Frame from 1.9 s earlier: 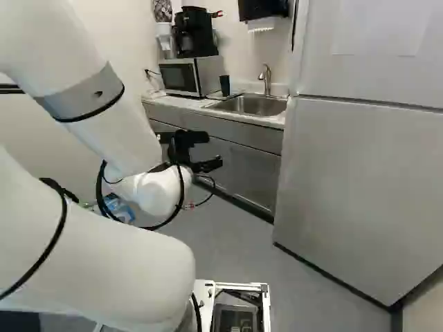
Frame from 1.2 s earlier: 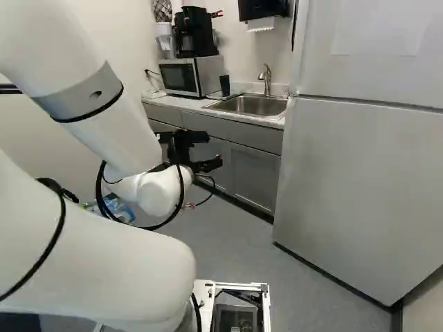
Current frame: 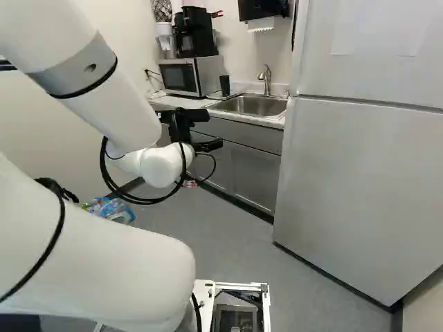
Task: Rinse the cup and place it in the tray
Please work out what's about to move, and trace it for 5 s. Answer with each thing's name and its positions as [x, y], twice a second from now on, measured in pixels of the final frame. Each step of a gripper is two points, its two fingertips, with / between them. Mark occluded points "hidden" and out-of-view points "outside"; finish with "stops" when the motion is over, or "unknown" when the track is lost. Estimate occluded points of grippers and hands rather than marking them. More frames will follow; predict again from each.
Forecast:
black robot gripper: [189, 140]/[221, 141] [189, 133]/[221, 134] [189, 125]/[221, 126] [189, 118]/[221, 119] [188, 111]/[221, 112] [187, 101]/[221, 102] [187, 91]/[220, 91] [187, 86]/[220, 87] stops

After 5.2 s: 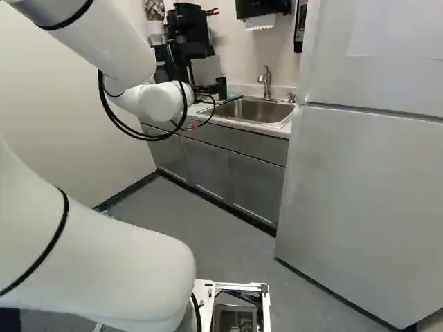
dark blue cup: [221, 89] [221, 91] [220, 94] [211, 97] [201, 99] stops
metal faucet handle: [267, 70] [269, 71] [271, 73] [263, 74] [256, 75] stops
black robot gripper: [187, 86]/[220, 87] [187, 86]/[220, 87] [187, 86]/[220, 87] [187, 86]/[220, 87] [187, 86]/[220, 87] [187, 86]/[220, 87] [188, 86]/[221, 87] [188, 86]/[221, 86] [192, 79]/[225, 80] [197, 72]/[230, 72] [204, 67]/[235, 67]

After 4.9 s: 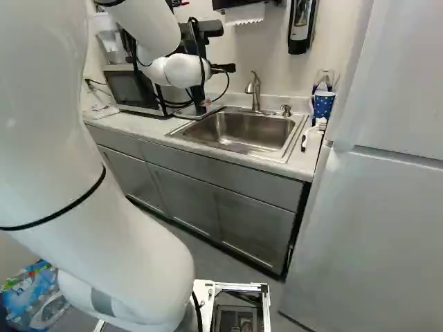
black robot gripper: [202, 68]/[234, 68] [210, 66]/[242, 66] [216, 66]/[247, 67] [220, 67]/[250, 69] [222, 68]/[252, 70] [225, 69]/[254, 71] [227, 69]/[255, 71] [227, 68]/[255, 69] [228, 67]/[255, 68] stops

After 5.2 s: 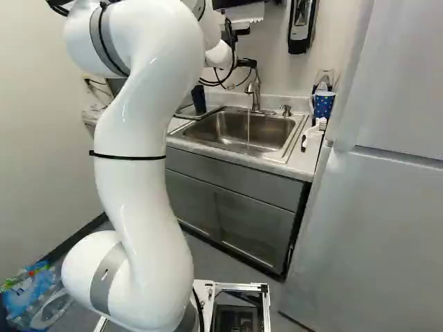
black robot gripper: [228, 64]/[256, 65] [229, 64]/[258, 65] [231, 67]/[261, 68] [230, 80]/[262, 81] [228, 95]/[261, 96] [225, 101]/[259, 102] [221, 101]/[255, 103] [210, 99]/[242, 100] [202, 96]/[233, 97] [195, 94]/[226, 95] [191, 96]/[220, 97]

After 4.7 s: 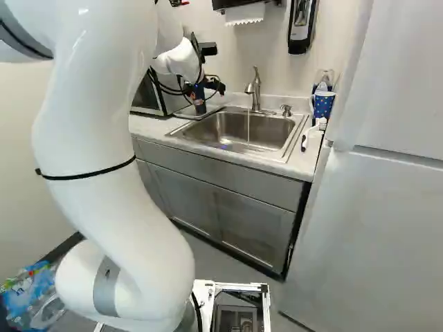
black robot gripper: [193, 95]/[223, 95] [190, 97]/[218, 98] [188, 99]/[215, 101] [188, 100]/[215, 102] [188, 101]/[214, 102] [189, 95]/[215, 96] [189, 95]/[215, 96] [190, 95]/[215, 96] [194, 95]/[208, 96] [194, 93]/[207, 94] [195, 88]/[209, 89]

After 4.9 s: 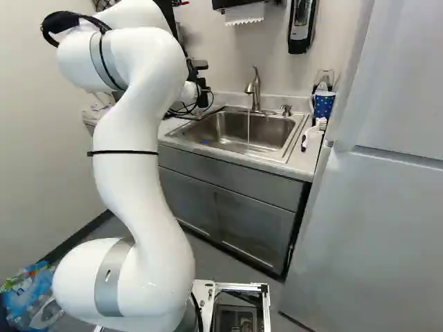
dark blue cup: [201, 93] [205, 92] [210, 91] [215, 96] [221, 102] [229, 107] [238, 109] [247, 112] stops
black robot gripper: [195, 89]/[208, 89] [199, 87]/[212, 88] [203, 86]/[217, 87] [208, 91]/[223, 92] [214, 97]/[229, 98] [222, 102]/[237, 103] [231, 105]/[246, 106] [239, 107]/[255, 109] stops

